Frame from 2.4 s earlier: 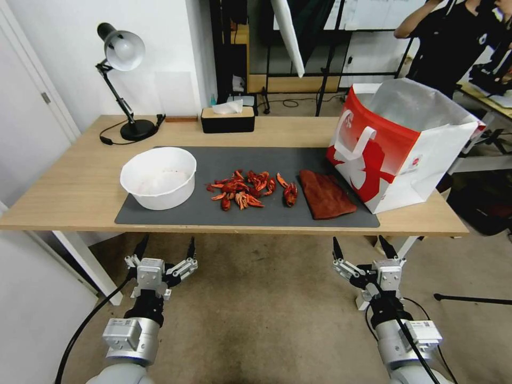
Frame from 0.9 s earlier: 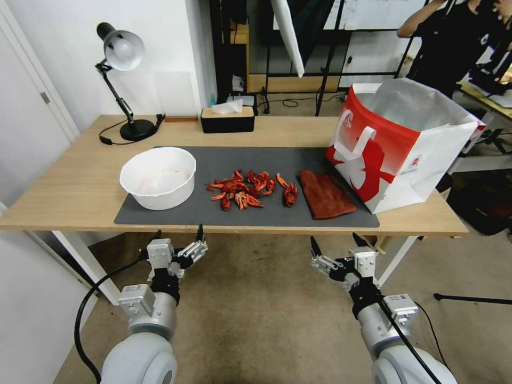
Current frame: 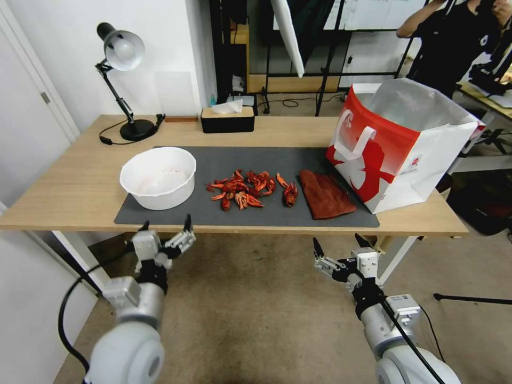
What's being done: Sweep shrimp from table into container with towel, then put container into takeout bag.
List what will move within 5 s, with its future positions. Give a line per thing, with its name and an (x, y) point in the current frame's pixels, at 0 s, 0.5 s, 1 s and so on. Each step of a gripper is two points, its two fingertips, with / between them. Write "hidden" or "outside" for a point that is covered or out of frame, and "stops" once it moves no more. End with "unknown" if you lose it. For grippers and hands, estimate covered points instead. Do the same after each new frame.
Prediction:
white plastic bowl: (158, 178) (158, 178) (158, 178) (158, 178) (158, 178) (159, 177) (160, 173) (158, 169) (161, 177) (183, 227) (206, 278)
robot's left gripper: (152, 229)/(191, 223) (137, 179)/(174, 180) (150, 159)/(180, 179) (158, 172)/(171, 205) (149, 173)/(154, 208) (154, 179)/(155, 212) (159, 192)/(157, 210) (157, 201)/(157, 202) (157, 202)/(157, 202) (173, 231)/(172, 231) (183, 304)/(183, 304)
robot's right gripper: (356, 235)/(315, 239) (355, 236)/(315, 240) (356, 241)/(316, 245) (358, 241)/(318, 245) (357, 243)/(317, 247) (357, 243)/(317, 247) (357, 248)/(317, 251) stops

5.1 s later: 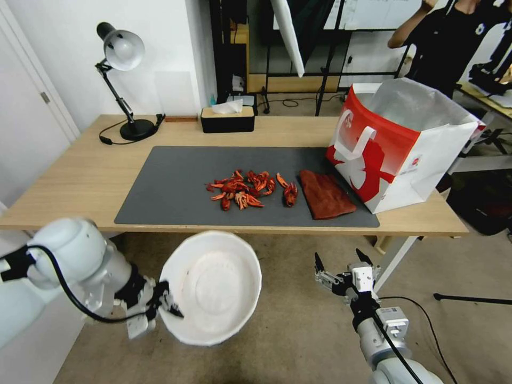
white plastic bowl: (210, 288) (205, 296) (214, 286) (231, 266) (242, 261) (248, 262) (258, 266) (258, 268) (261, 270) (260, 269) (259, 267)
robot's left gripper: (180, 316)/(180, 316) (176, 327)/(176, 327) (196, 312)/(196, 312) (212, 295)/(212, 295) (222, 288)/(222, 288) (226, 286)/(226, 286) (233, 289)/(233, 289) stops
robot's right gripper: (357, 250)/(317, 254) (361, 246)/(320, 250) (363, 244)/(322, 247) (367, 241)/(325, 244) (368, 213)/(327, 214) (357, 185)/(322, 190) (361, 183)/(327, 185) (351, 188)/(320, 191) (342, 193)/(324, 195) (336, 197)/(335, 197) (335, 190)/(334, 190)

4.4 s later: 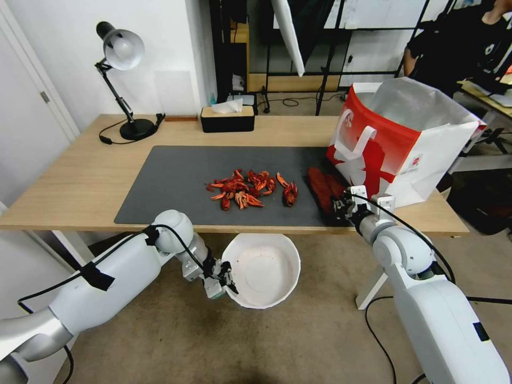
white plastic bowl: (261, 270) (258, 267) (260, 264) (263, 263) (265, 260) (267, 258) (267, 257) (266, 256) (269, 254) (273, 251) (271, 248)
reddish-brown towel: (330, 192) (331, 192) (323, 167) (310, 158) (302, 168) (297, 177) (292, 183) (290, 188) (290, 197) (288, 211) (286, 222)
red crayfish shell: (290, 194) (290, 194) (290, 194) (290, 194) (290, 194) (289, 196) (286, 202) (284, 208) (281, 215) (276, 249) (262, 261)
orange crayfish claw: (282, 181) (282, 181) (282, 181) (282, 181) (282, 181) (281, 182) (278, 188) (276, 194) (273, 202) (270, 214) (268, 223)
robot's left gripper: (235, 292)/(235, 292) (234, 290)/(234, 290) (237, 287)/(237, 287) (239, 285)/(239, 286) (241, 283)/(241, 283) (244, 281)/(243, 281) (243, 279)/(243, 279) (243, 278)/(243, 278) (244, 277)/(244, 277) (251, 273)/(251, 273) (247, 271)/(246, 271)
robot's right gripper: (337, 196)/(333, 197) (337, 196)/(337, 196) (332, 165)/(332, 165) (317, 153)/(317, 153) (309, 165)/(309, 165) (303, 181)/(303, 182) (298, 192)/(298, 192) (292, 203)/(292, 203) (292, 207)/(292, 207) (294, 216)/(294, 216) (289, 231)/(289, 231)

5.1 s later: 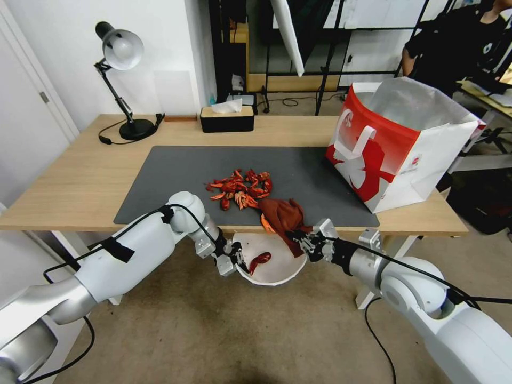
white plastic bowl: (270, 248) (268, 249) (264, 252) (259, 254) (252, 251) (245, 247) (243, 246) (245, 245) stops
reddish-brown towel: (286, 224) (281, 233) (276, 221) (283, 184) (286, 160) (277, 162) (268, 170) (263, 177) (259, 186) (255, 194) (256, 200)
red crayfish shell: (259, 262) (257, 262) (254, 265) (249, 266) (242, 264) (236, 262) (235, 260) (237, 259) stops
orange crayfish claw: (267, 225) (264, 265) (259, 283) (254, 284) (248, 282) (242, 279) (241, 277) (242, 276) stops
pile of red crayfish shells: (240, 190) (240, 190) (240, 190) (240, 190) (240, 190) (240, 190) (240, 191) (237, 194) (234, 198) (231, 202) (229, 205)
robot's left gripper: (246, 271)/(246, 271) (244, 273)/(244, 273) (241, 275)/(241, 275) (235, 278)/(235, 278) (229, 275)/(229, 275) (226, 272)/(226, 273) (223, 272)/(222, 272) (224, 272)/(224, 272) (224, 269)/(224, 269) stops
robot's right gripper: (289, 232)/(289, 233) (286, 246)/(286, 246) (282, 230)/(282, 230) (295, 174)/(295, 174) (295, 146)/(295, 146) (284, 150)/(284, 150) (278, 162)/(278, 162) (271, 176)/(270, 176) (265, 185)/(265, 185) (258, 198)/(258, 198) (260, 208)/(259, 208)

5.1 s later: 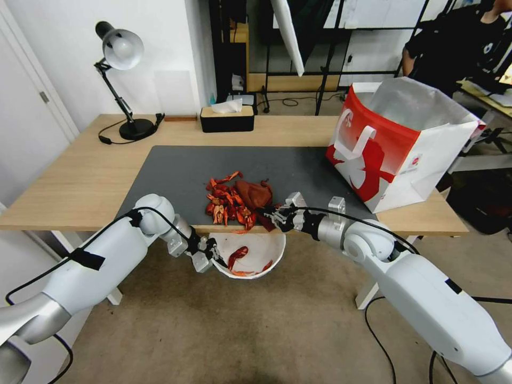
white plastic bowl: (247, 242) (245, 242) (245, 242) (245, 242) (244, 243) (243, 243) (244, 242) (243, 243) (236, 245) (230, 247) (224, 248)
reddish-brown towel: (256, 202) (258, 208) (259, 215) (260, 222) (259, 230) (258, 240) (258, 251) (253, 262) (253, 214) (265, 156) (257, 152)
red crayfish shell: (238, 257) (236, 255) (235, 255) (233, 255) (230, 254) (230, 254) (230, 254) (229, 255) (225, 256) (218, 258) (210, 260)
orange crayfish claw: (242, 273) (240, 273) (237, 272) (236, 272) (235, 272) (234, 273) (234, 272) (234, 273) (228, 275) (222, 277) (217, 277)
pile of red crayfish shells: (229, 206) (228, 208) (227, 213) (226, 219) (226, 220) (226, 220) (226, 221) (226, 221) stops
robot's left gripper: (224, 266)/(224, 266) (223, 265)/(223, 265) (222, 265)/(222, 265) (222, 265)/(222, 265) (221, 265)/(221, 266) (222, 266)/(222, 266) (221, 266)/(221, 266) (221, 266)/(221, 267) (218, 269)/(218, 269) (211, 274)/(211, 274) (206, 274)/(206, 274)
robot's right gripper: (260, 209)/(260, 209) (261, 214)/(261, 214) (263, 226)/(263, 226) (263, 233)/(263, 233) (264, 239)/(264, 239) (263, 249)/(263, 249) (264, 259)/(264, 259) (262, 258)/(262, 258) (262, 222)/(262, 223) (272, 150)/(272, 150) (260, 143)/(260, 143)

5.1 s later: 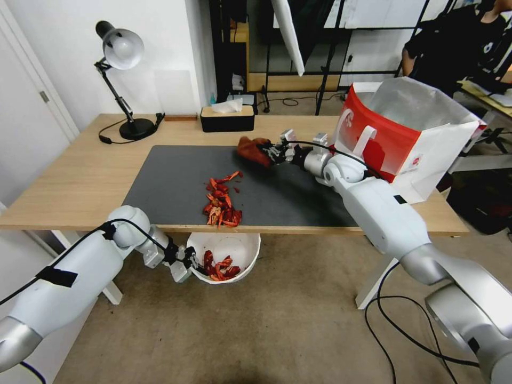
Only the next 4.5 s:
white plastic bowl: (223, 248) (219, 250) (214, 249) (212, 249) (210, 248) (208, 247) (206, 247) stops
reddish-brown towel: (256, 151) (247, 162) (233, 170) (225, 176) (220, 182) (218, 187) (216, 191) (214, 196) (212, 208) (210, 217)
red crayfish shell: (208, 261) (204, 262) (200, 262) (197, 262) (195, 261) (194, 260) (193, 259) (191, 258) (189, 257) (186, 256)
orange crayfish claw: (216, 278) (212, 279) (208, 279) (205, 278) (203, 278) (202, 277) stops
pile of red crayfish shells: (222, 222) (221, 224) (219, 225) (217, 229) (214, 232) (214, 233) (214, 234) (214, 235) (210, 248) (206, 258)
robot's left gripper: (205, 274)/(205, 274) (202, 276)/(202, 276) (198, 276)/(198, 276) (196, 276)/(196, 276) (193, 275)/(193, 275) (192, 276)/(192, 276) (189, 274)/(189, 274) stops
robot's right gripper: (260, 144)/(260, 145) (248, 159)/(248, 159) (237, 171)/(237, 171) (230, 182)/(230, 182) (228, 187)/(228, 187) (229, 191)/(229, 191) (226, 193)/(226, 193) (222, 199)/(222, 199) (220, 210)/(220, 210) (219, 227)/(219, 227)

